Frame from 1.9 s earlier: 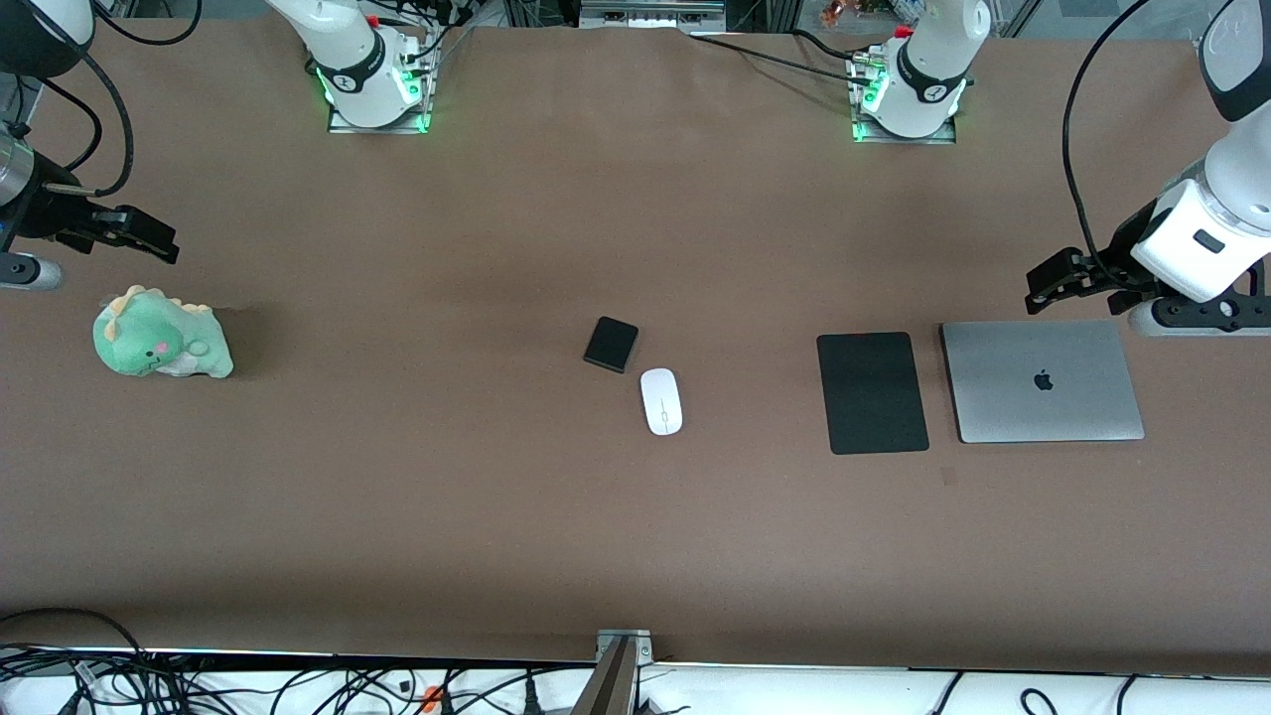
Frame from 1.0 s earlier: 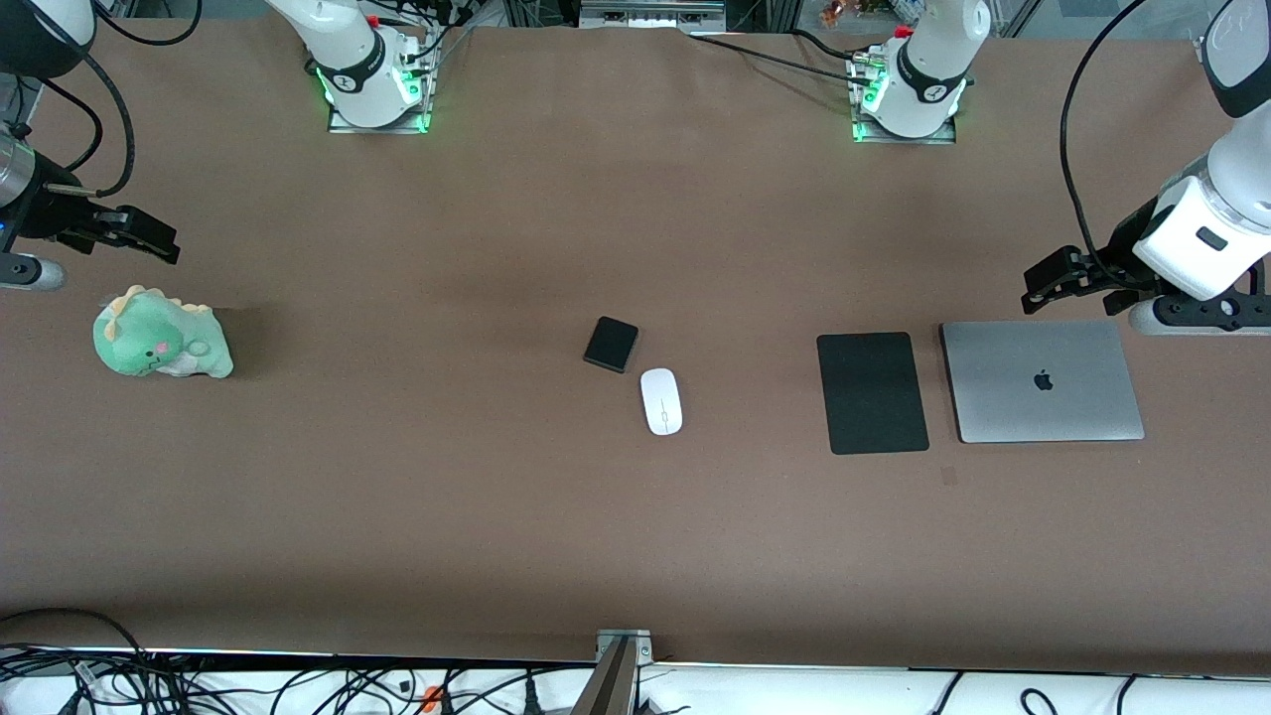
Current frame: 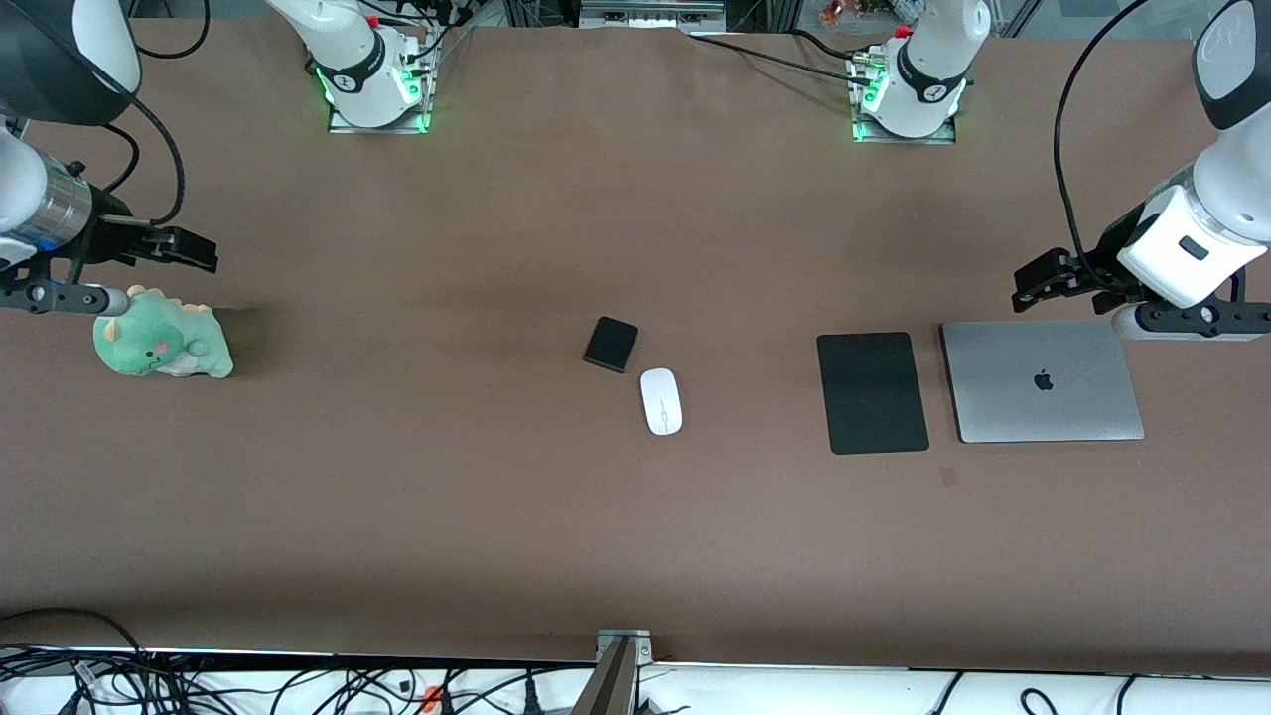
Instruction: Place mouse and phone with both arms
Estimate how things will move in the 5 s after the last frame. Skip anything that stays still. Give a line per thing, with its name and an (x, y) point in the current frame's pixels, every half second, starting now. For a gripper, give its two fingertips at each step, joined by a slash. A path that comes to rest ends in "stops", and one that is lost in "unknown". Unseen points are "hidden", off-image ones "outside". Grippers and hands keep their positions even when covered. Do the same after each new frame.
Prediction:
white computer mouse: (661, 401) (661, 401) (661, 401) (661, 401) (661, 401) (661, 401) (661, 401) (664, 404) (665, 407) (667, 413) (704, 447)
robot's left gripper: (1017, 304)/(1092, 305) (1004, 312)/(1076, 314) (1004, 314)/(1076, 316) (1007, 316)/(1078, 317) (894, 317)/(961, 312) (720, 362)/(777, 346) (652, 391)/(702, 377) (617, 388)/(665, 374) (623, 399)/(670, 384) (635, 403)/(666, 393) (677, 437)/(710, 430)
robot's right gripper: (137, 258)/(209, 265) (145, 256)/(217, 262) (143, 252)/(214, 259) (146, 252)/(217, 259) (197, 249)/(262, 264) (213, 234)/(279, 250) (209, 228)/(275, 245) (208, 235)/(273, 252) (211, 250)/(275, 267) (209, 251)/(273, 268) (280, 279)/(340, 302)

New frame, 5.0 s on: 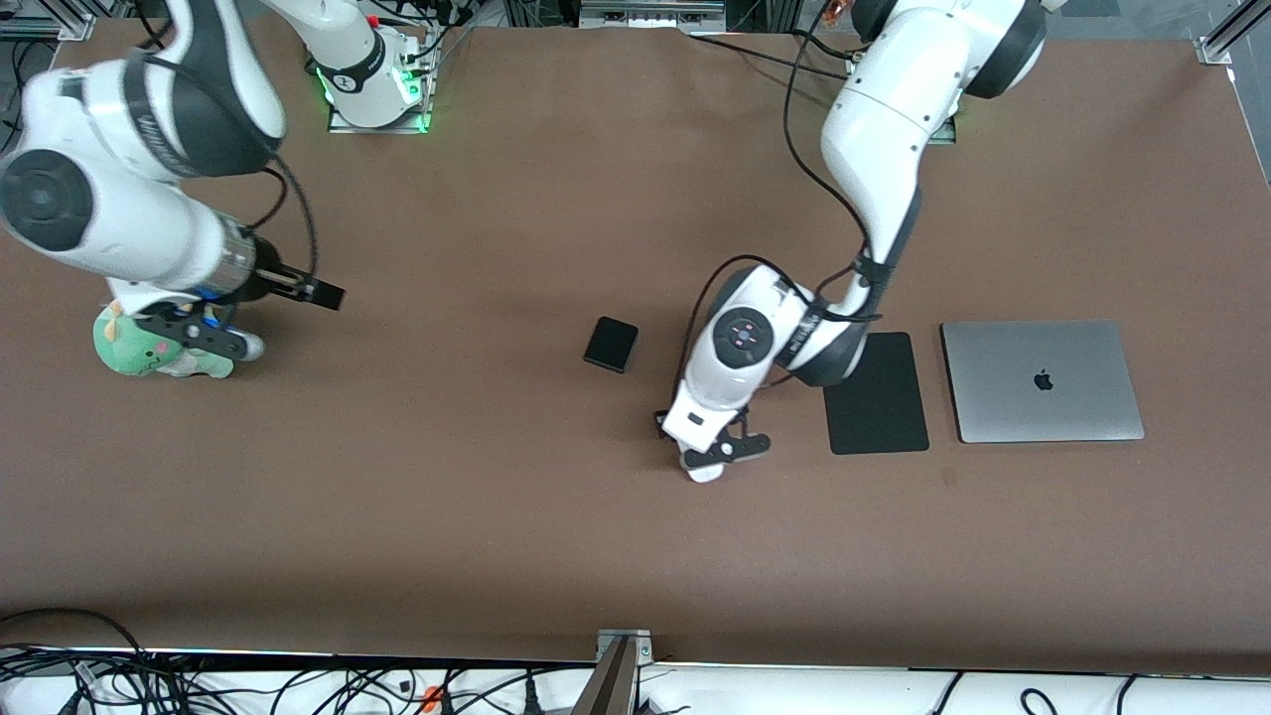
white computer mouse: (699, 447) (799, 449) (886, 416) (872, 407) stops
small black phone: (612, 344) (612, 344) (612, 344) (612, 344) (612, 344) (614, 348) (615, 352) (614, 356) (583, 367) (495, 369) (375, 352)
robot's left gripper: (673, 435)/(706, 428) (778, 430)/(812, 430) (868, 397)/(900, 400) (853, 389)/(896, 394) (879, 390)/(933, 398) (954, 342)/(1022, 348) (1028, 283)/(1105, 281) (1069, 261)/(1149, 255) (1059, 264)/(1140, 259) (1045, 259)/(1126, 256) (1031, 252)/(1114, 250)
robot's right gripper: (273, 278)/(334, 299) (390, 306)/(445, 332) (505, 325)/(559, 343) (562, 327)/(614, 339) (573, 337)/(622, 349) (580, 346)/(627, 361) (584, 352)/(629, 366) (588, 355)/(627, 367) (557, 367)/(598, 377) (476, 379)/(520, 382) (341, 366)/(385, 368)

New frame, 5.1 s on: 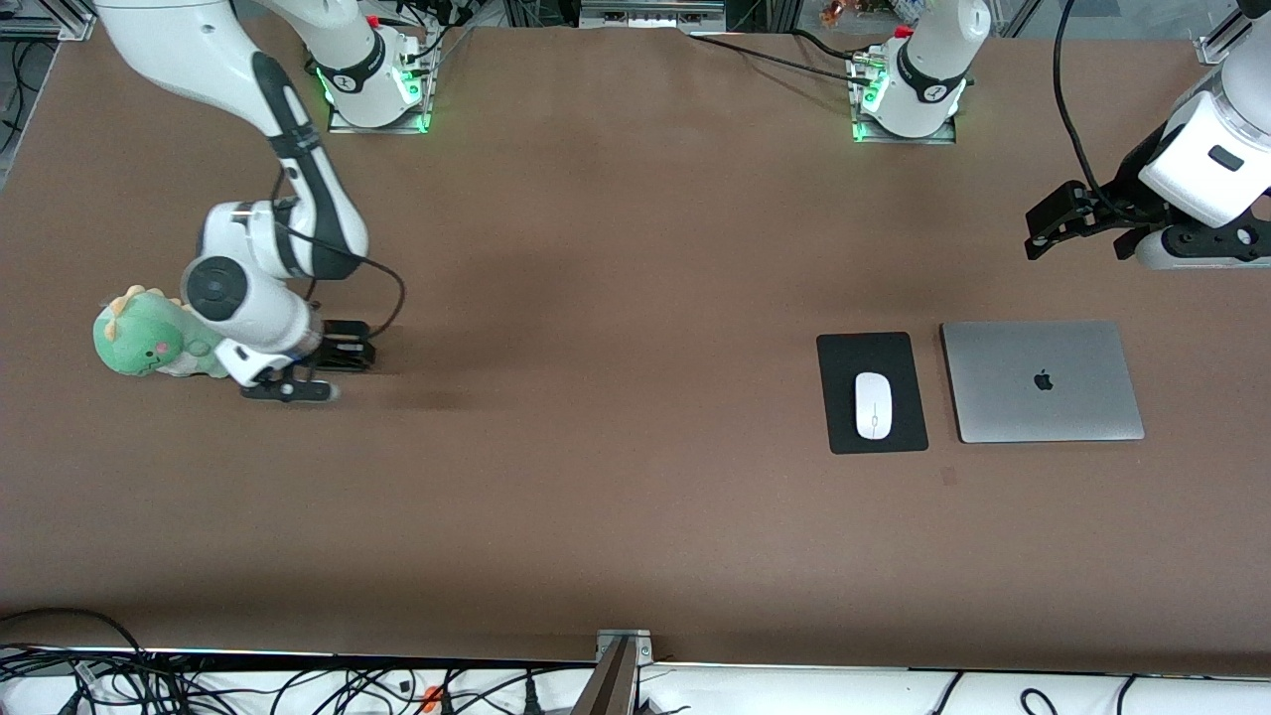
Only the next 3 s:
small black phone: (346, 348) (299, 345) stops
robot's right gripper: (313, 361)/(357, 363) (275, 357)/(317, 361) (267, 355)/(318, 355) (253, 357)/(305, 358) (212, 358)/(270, 359) (158, 296)/(221, 294) (101, 228)/(173, 226)

